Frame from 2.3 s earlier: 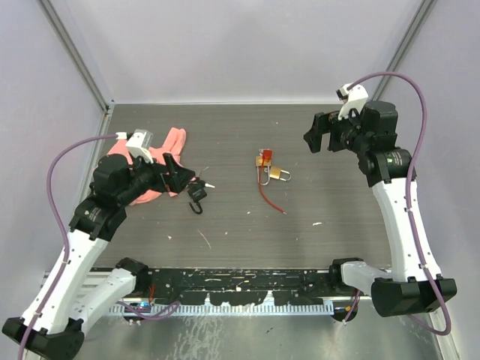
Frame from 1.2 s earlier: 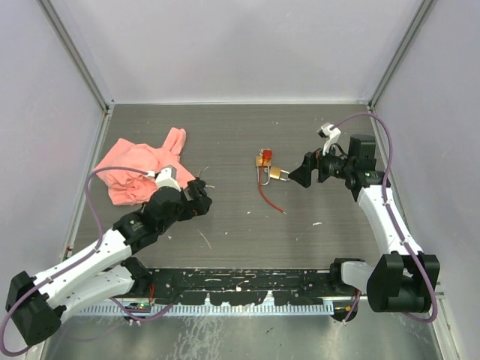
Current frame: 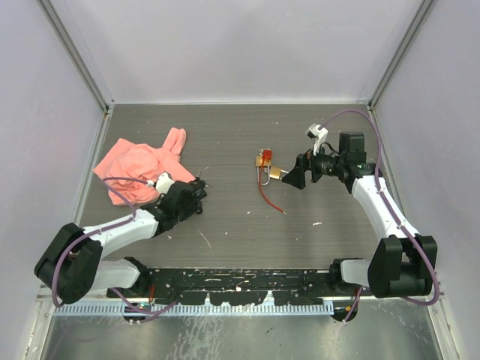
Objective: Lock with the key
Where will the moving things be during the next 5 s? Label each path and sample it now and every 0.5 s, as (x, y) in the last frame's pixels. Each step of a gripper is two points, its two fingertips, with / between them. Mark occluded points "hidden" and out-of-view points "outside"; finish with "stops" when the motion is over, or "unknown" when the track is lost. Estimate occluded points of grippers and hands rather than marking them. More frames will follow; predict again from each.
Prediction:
black padlock: (197, 198) (197, 197) (203, 195) (221, 194) (233, 192) (239, 190) (239, 189) (240, 191) (242, 193) (244, 191) (244, 187)
black-headed keys: (203, 182) (203, 182) (205, 184) (218, 183) (228, 183) (233, 184) (234, 184) hidden (237, 203) stops
robot's left gripper: (189, 208)/(198, 201) (192, 206)/(195, 203) (200, 200)/(201, 199) (221, 197)/(222, 196) (233, 193)/(234, 191) (238, 192)/(239, 190) (241, 191)/(241, 189) (242, 196)/(244, 184) (215, 196)/(223, 181) (219, 198)/(238, 216) (234, 190)/(251, 212)
robot's right gripper: (284, 179)/(297, 167) (279, 182)/(292, 169) (268, 192)/(277, 174) (258, 214)/(259, 191) (249, 200)/(251, 179) (246, 198)/(246, 184) (244, 195)/(244, 189) (246, 197)/(246, 194) (250, 189)/(251, 187) (253, 178)/(254, 176) (248, 176)/(249, 175)

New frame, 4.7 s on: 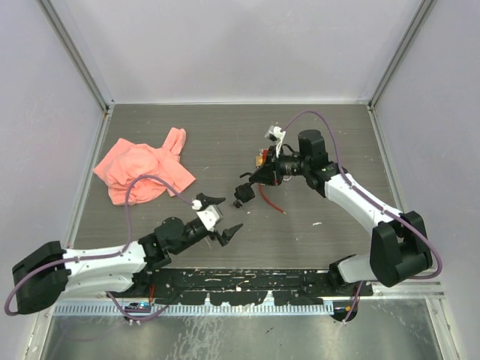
black padlock: (245, 189) (243, 186) (242, 187) (240, 186) (239, 187) (240, 192) (244, 211) (243, 217) (243, 219) (246, 216) (249, 209)
black-headed keys: (238, 204) (236, 203) (234, 202) hidden hidden hidden (238, 223) (242, 228) (243, 229) (248, 224) (247, 219)
robot's left gripper: (225, 198)/(242, 222) (239, 182)/(258, 202) (236, 178)/(253, 189) (233, 186)/(245, 195) (233, 188)/(240, 194) (235, 192)/(240, 199) (241, 209)/(243, 216) (238, 220)/(240, 226) (240, 219)/(242, 225) (241, 218)/(243, 225) (246, 208)/(249, 214)
robot's right gripper: (250, 178)/(251, 176) (248, 175)/(249, 174) (247, 176)/(248, 176) (247, 176)/(247, 176) (246, 177)/(247, 176) (244, 182)/(245, 181) (247, 202)/(247, 200) (249, 215)/(248, 213) (251, 213)/(250, 210) (249, 217)/(248, 215) (251, 207)/(251, 205)

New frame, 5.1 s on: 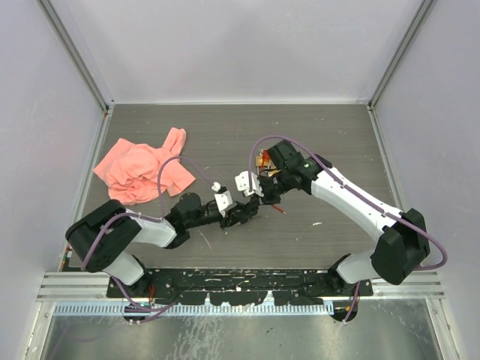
black padlock: (250, 207) (246, 211) (243, 214) (242, 215) (240, 217) (241, 217) (241, 217) (240, 217) (238, 217) stops
robot's left gripper: (247, 206)/(249, 212) (244, 210)/(246, 216) (239, 214)/(241, 220) (236, 217)/(239, 223) stops
robot's right gripper: (251, 205)/(251, 203) (250, 209)/(249, 207) (245, 212)/(244, 210) (242, 215)/(241, 213) (242, 214)/(241, 212) (244, 213)/(243, 211) (245, 215)/(244, 213) (244, 217)/(243, 214) (240, 217)/(239, 215) (236, 216)/(234, 214) (241, 220)/(240, 218)

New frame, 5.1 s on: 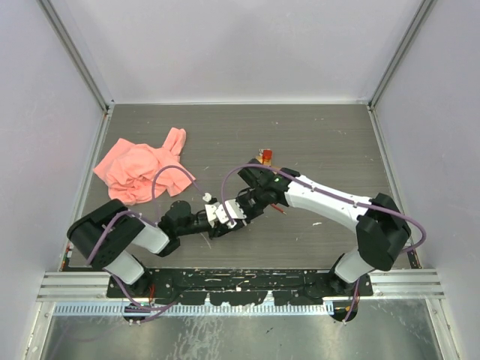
robot's left gripper: (236, 218)/(238, 224) (238, 219)/(240, 226) (239, 218)/(240, 224) (238, 217)/(240, 223) (238, 217)/(240, 223) (238, 217)/(240, 223) (238, 217)/(240, 223) (230, 213)/(240, 235) (234, 212)/(239, 224) stops
robot's right gripper: (242, 223)/(241, 220) (244, 228)/(243, 225) (250, 224)/(249, 219) (265, 224)/(263, 211) (264, 224)/(260, 208) (256, 218)/(253, 211) (253, 214)/(252, 213) (252, 215)/(251, 214) (248, 214)/(248, 213) (244, 214)/(244, 212) (244, 215)/(244, 213)

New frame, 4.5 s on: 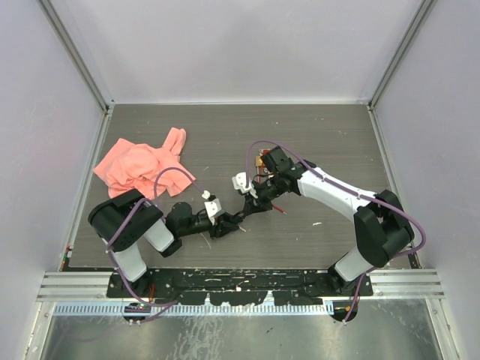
black-headed keys: (238, 227) (237, 227) (236, 227) (233, 225) (232, 224) (232, 226) (232, 229) hidden hidden (221, 231) (224, 229)
robot's left gripper: (236, 218)/(239, 225) (236, 218)/(238, 225) (235, 218)/(237, 225) (235, 218)/(237, 225) (232, 219)/(235, 226) (235, 217)/(238, 224) (237, 220)/(238, 228) (236, 222)/(238, 229) (236, 222)/(238, 229) (231, 203)/(241, 224) (224, 200)/(235, 222)
robot's right gripper: (244, 213)/(244, 212) (244, 215)/(244, 213) (241, 216)/(241, 215) (236, 217)/(236, 215) (217, 221)/(217, 219) (232, 215)/(232, 214) (252, 221)/(251, 220) (249, 222)/(249, 220) (248, 220)/(248, 218) (251, 217)/(251, 215) (253, 214)/(253, 212)

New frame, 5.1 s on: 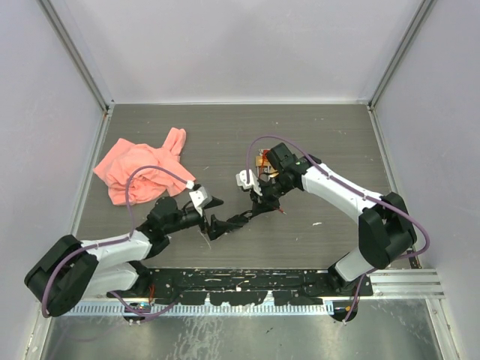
robot's left gripper: (223, 202)/(234, 224) (226, 213)/(235, 233) (234, 215)/(239, 227) (228, 213)/(234, 226) (229, 225)/(231, 230) (232, 225)/(234, 229) (234, 227)/(234, 229) (234, 230)/(234, 231) stops

